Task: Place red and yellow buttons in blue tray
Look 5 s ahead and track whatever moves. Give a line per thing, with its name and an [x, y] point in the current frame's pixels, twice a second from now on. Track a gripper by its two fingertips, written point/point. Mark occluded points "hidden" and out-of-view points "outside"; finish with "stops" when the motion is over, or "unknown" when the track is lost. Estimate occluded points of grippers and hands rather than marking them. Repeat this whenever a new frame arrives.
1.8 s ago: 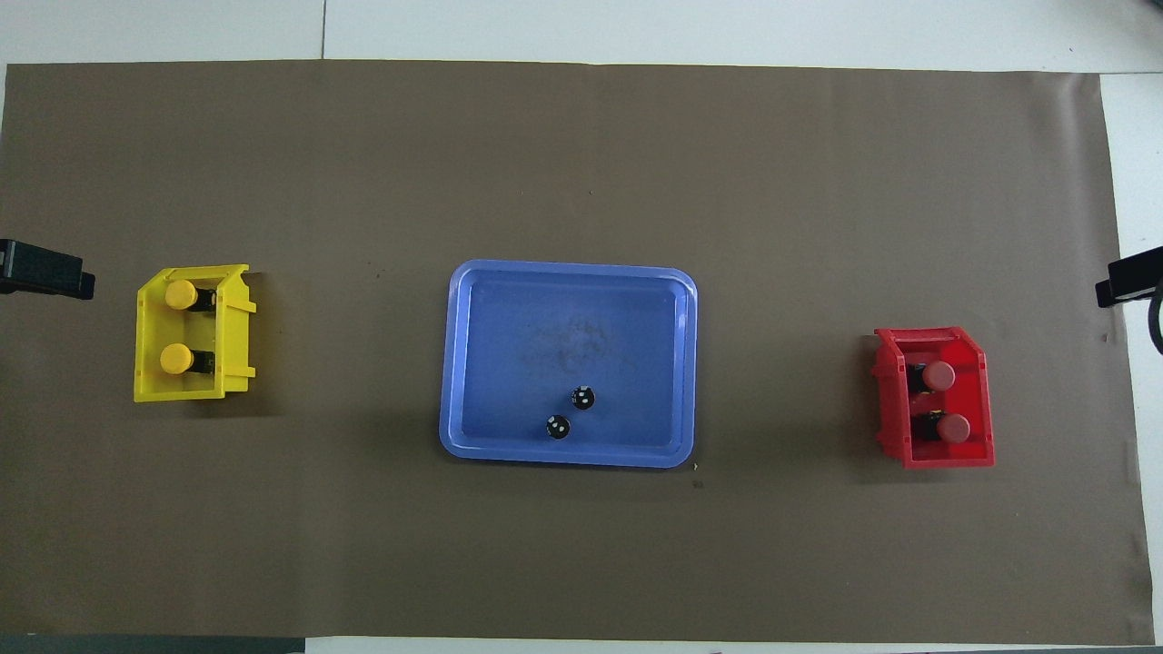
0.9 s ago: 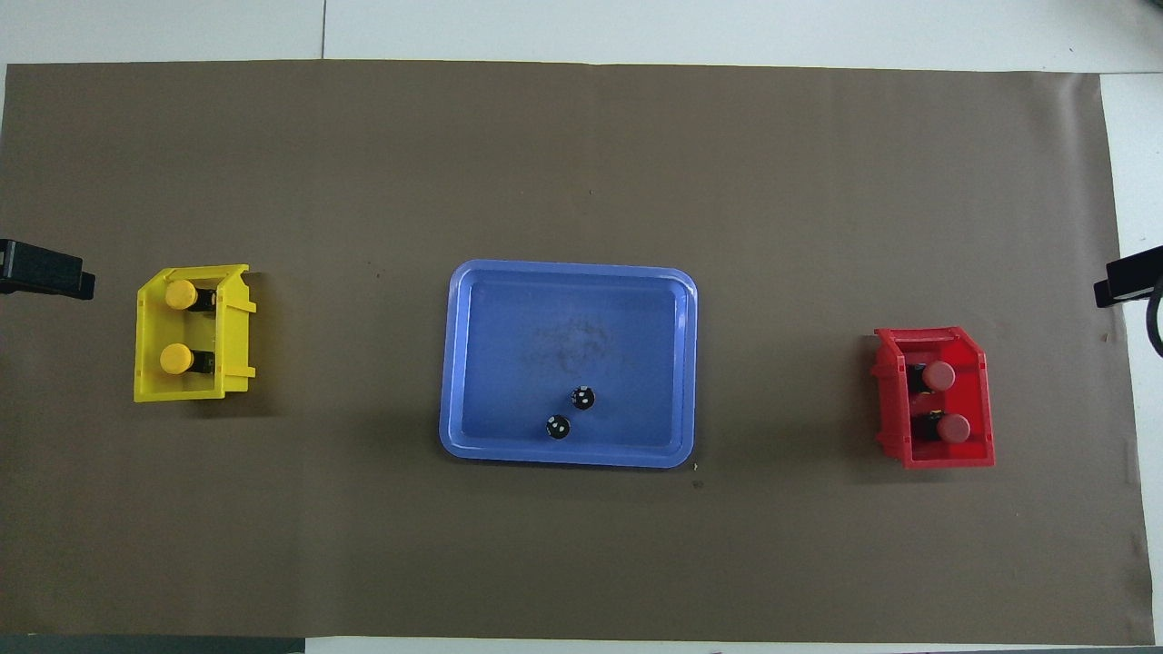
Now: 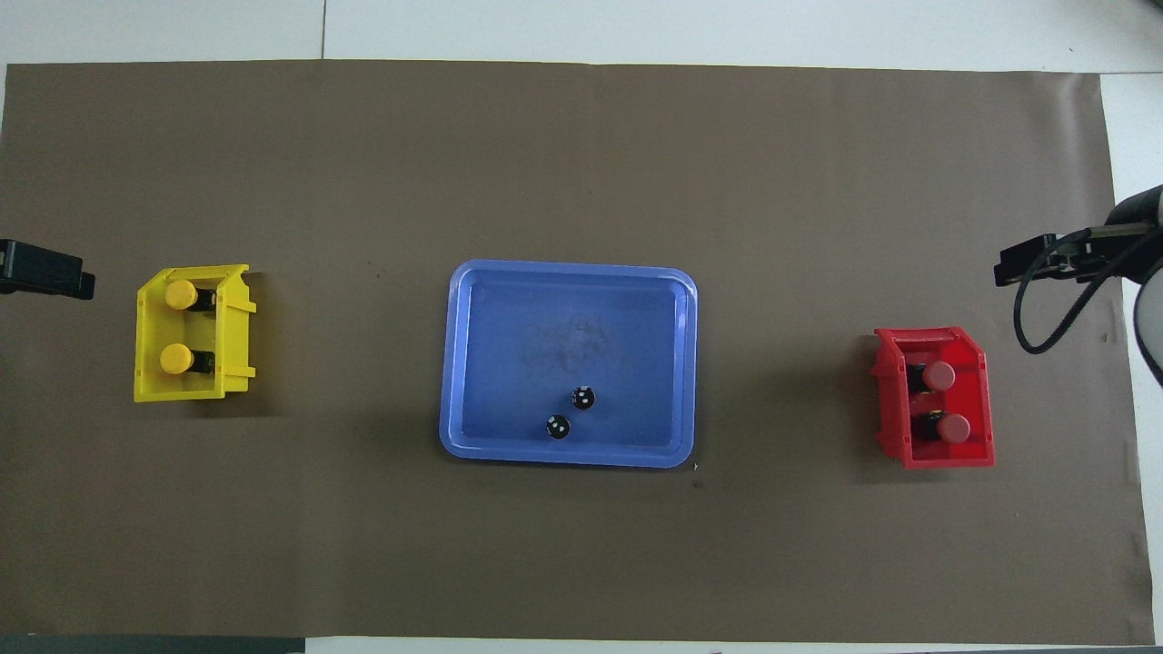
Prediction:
red button: [932, 376] [932, 376] [932, 376] [932, 376] [932, 376] [955, 354] [909, 303] hidden hidden hidden hidden
robot's left gripper: [79, 285]/outside [87, 309]/outside [71, 373]/outside [101, 404]/outside [175, 355]/[77, 358] [181, 298]/[94, 305] [187, 275]/[119, 282] [184, 270]/[135, 277] [192, 279]/[145, 287] [201, 288]/[155, 295] [194, 288]/[165, 292]
robot's right gripper: [1073, 272]/[997, 276] [988, 332]/[928, 334] [966, 358]/[912, 360] [958, 365]/[911, 368] [952, 372]/[923, 374] [982, 355]/[951, 357] [974, 271]/[937, 274] [719, 270]/[685, 269] [620, 295]/[591, 291] [614, 315]/[585, 312] [613, 325]/[584, 322]

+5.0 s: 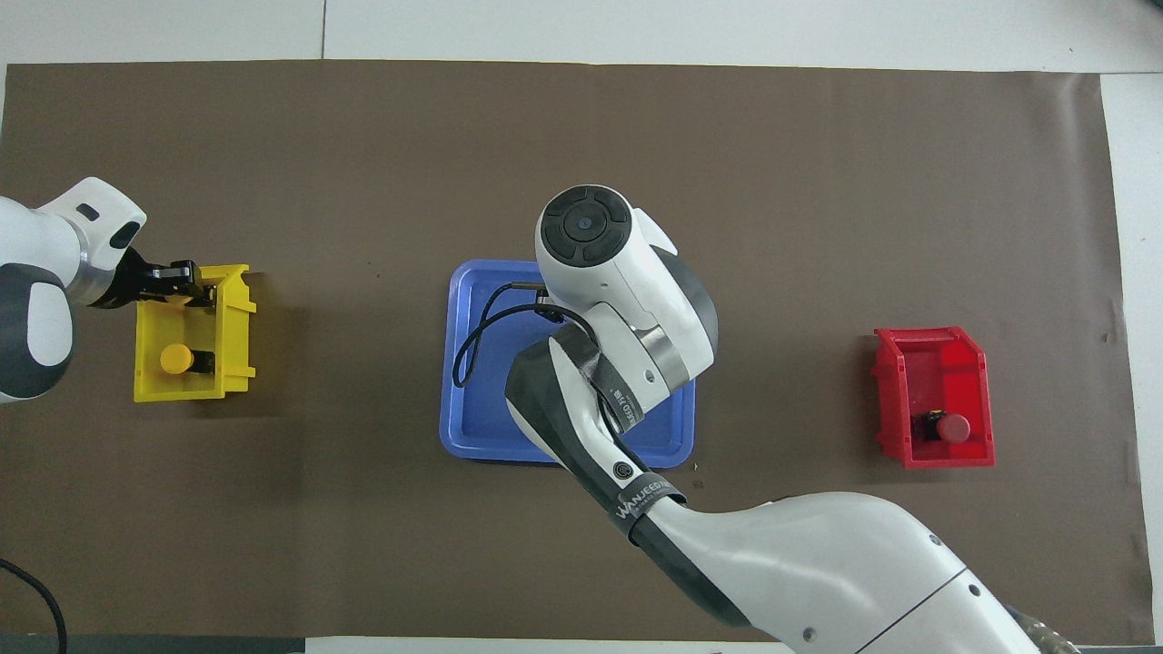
red button: [943, 427] [943, 427] [943, 427] [943, 427] [943, 427] [943, 427] [943, 427] [943, 428] [943, 420] [903, 361] [732, 319]
yellow button: [189, 296] [120, 244] [346, 260] [485, 287] [537, 314] hidden [541, 329] stops
robot's left gripper: [194, 287]/[164, 291] [109, 228]/[72, 234] [383, 238]/[351, 249] [495, 270]/[465, 279] [546, 309]/[517, 315] [547, 320]/[519, 326] [557, 313]/[513, 322] [448, 271]/[373, 285] [231, 257]/[141, 259] [119, 281]/[22, 278] [101, 289]/[2, 284]
robot's right gripper: [613, 325]/[584, 322] [623, 306]/[575, 300] [857, 239]/[792, 237] [980, 361]/[919, 364] [987, 408]/[931, 412] [984, 415]/[930, 423] [975, 422]/[927, 430] [967, 428]/[924, 435] [960, 429]/[932, 434] [920, 353]/[887, 359] [727, 308]/[696, 309]

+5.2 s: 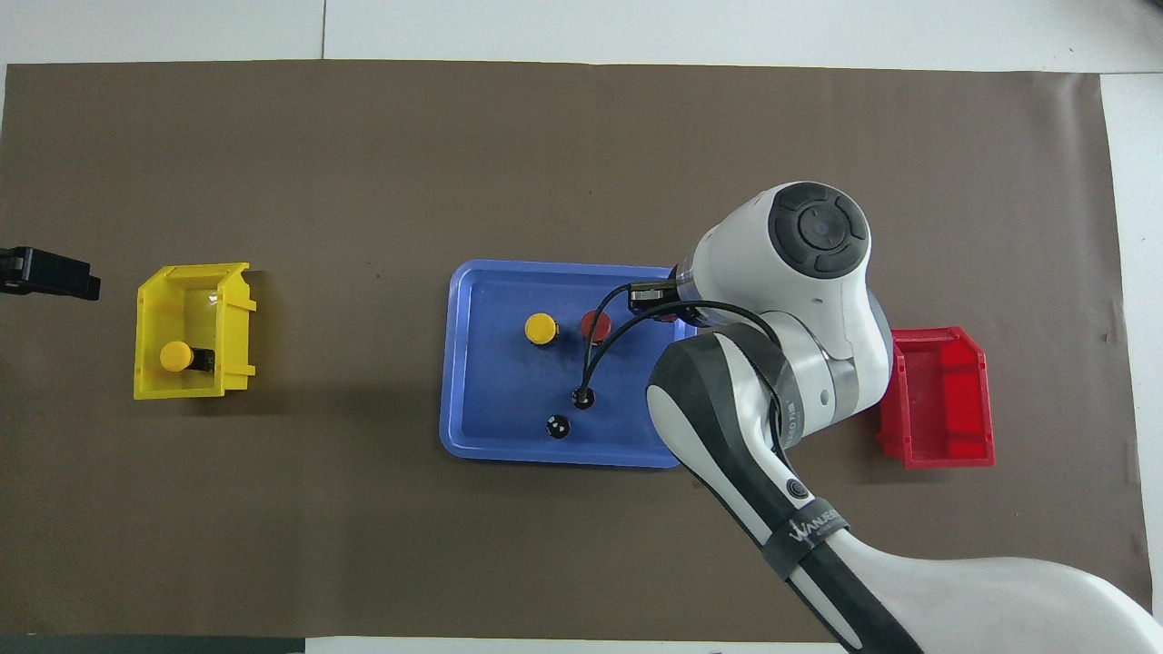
yellow button: [185, 360] [185, 360] [185, 360] [185, 359] [185, 357] [145, 316] [306, 288] [448, 300] [478, 318] stops
robot's left gripper: [86, 287]/outside [137, 307]/[67, 307] [180, 332]/[133, 333] [197, 346]/[152, 348] [196, 350]/[165, 351] [131, 308]/[96, 309] [334, 274]/[299, 281] [455, 286]/[424, 291] [485, 306]/[455, 310] [499, 312]/[468, 316] [484, 289]/[413, 302]
robot's right gripper: [680, 310]/[651, 310] [664, 324]/[636, 322] [671, 334]/[633, 331] [750, 289]/[678, 289] [989, 241]/[896, 231] [1136, 262]/[1028, 256] outside/[1096, 288] outside/[1087, 298] stops

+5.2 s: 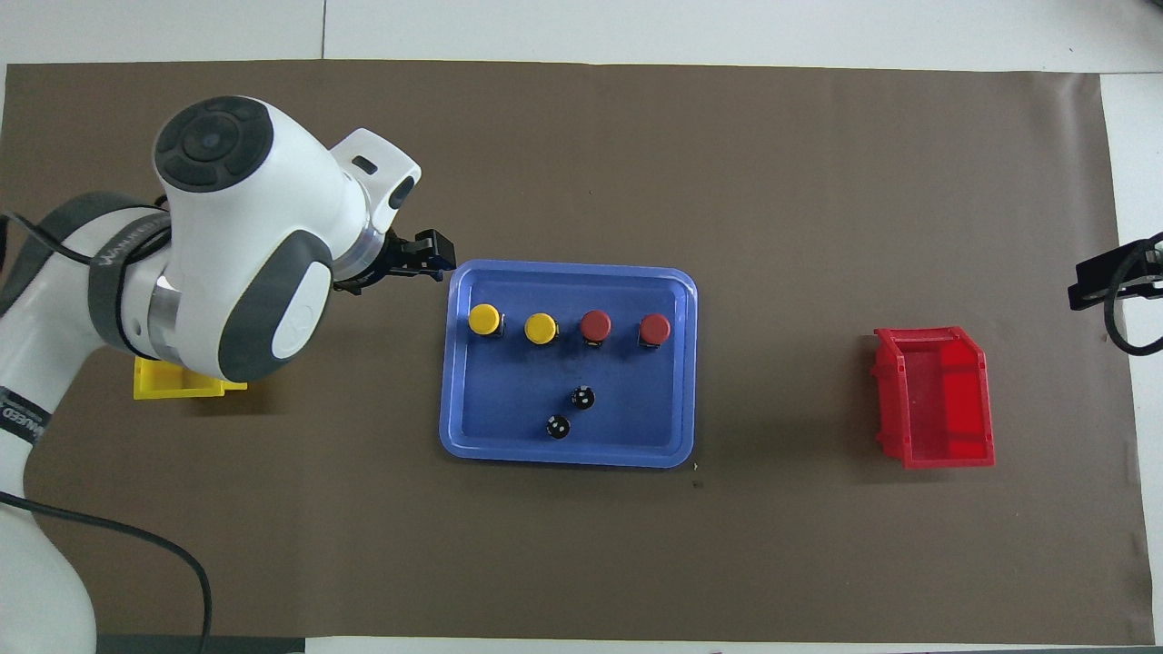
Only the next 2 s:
robot's left gripper: [435, 270]/[361, 283] [301, 261]/[219, 270] [175, 277]/[83, 283] [152, 284]/[56, 289] [112, 287]/[14, 293]

